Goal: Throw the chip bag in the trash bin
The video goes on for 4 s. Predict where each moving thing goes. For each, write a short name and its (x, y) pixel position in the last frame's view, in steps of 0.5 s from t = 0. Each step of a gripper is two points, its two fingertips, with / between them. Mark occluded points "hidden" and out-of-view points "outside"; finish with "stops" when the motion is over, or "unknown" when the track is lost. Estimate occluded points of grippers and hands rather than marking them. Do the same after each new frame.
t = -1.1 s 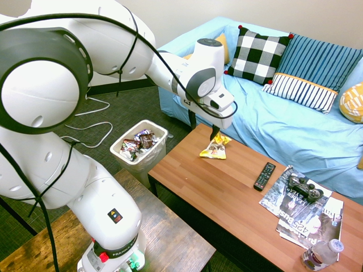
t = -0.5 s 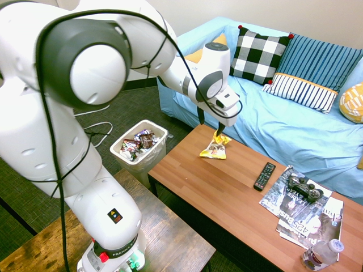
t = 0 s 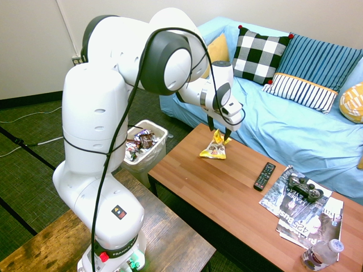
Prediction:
yellow chip bag: (216, 146) (216, 146) (216, 146) (216, 146) (217, 147) (219, 147) (205, 142) (178, 133) (151, 124)
gripper: (225, 138)/(213, 129) (223, 142)/(211, 134) (221, 147)/(209, 140) (220, 150)/(208, 143) (220, 150)/(211, 144) (218, 148)/(213, 145) (214, 142)/(213, 142) (175, 114)/(175, 114) (142, 119)/(142, 119)

